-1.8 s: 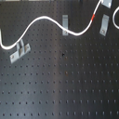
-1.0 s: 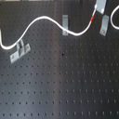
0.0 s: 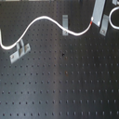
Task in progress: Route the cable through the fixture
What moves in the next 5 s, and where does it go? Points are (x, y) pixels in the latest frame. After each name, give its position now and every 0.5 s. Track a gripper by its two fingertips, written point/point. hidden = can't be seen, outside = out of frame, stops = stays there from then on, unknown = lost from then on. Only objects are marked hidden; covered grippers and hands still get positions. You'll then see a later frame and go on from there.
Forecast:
robot gripper: (115, 4)/(116, 3) (114, 5)/(115, 3) (113, 6)/(114, 4) (112, 6)/(113, 4) (114, 5)/(114, 4) (115, 5)/(116, 3) (117, 4)/(117, 2) (117, 7)/(117, 5) (117, 12)/(117, 10) (116, 12)/(117, 10) (116, 12)/(117, 10)

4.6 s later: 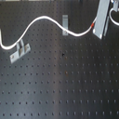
robot gripper: (116, 12)/(116, 10) (116, 12)/(117, 10) (116, 12)/(117, 10) (114, 14)/(115, 13) (110, 16)/(111, 15) (106, 18)/(106, 16) (105, 18)/(106, 16) (104, 18)/(105, 16) (103, 18)/(104, 16) (102, 15)/(103, 13) (98, 16)/(99, 15)

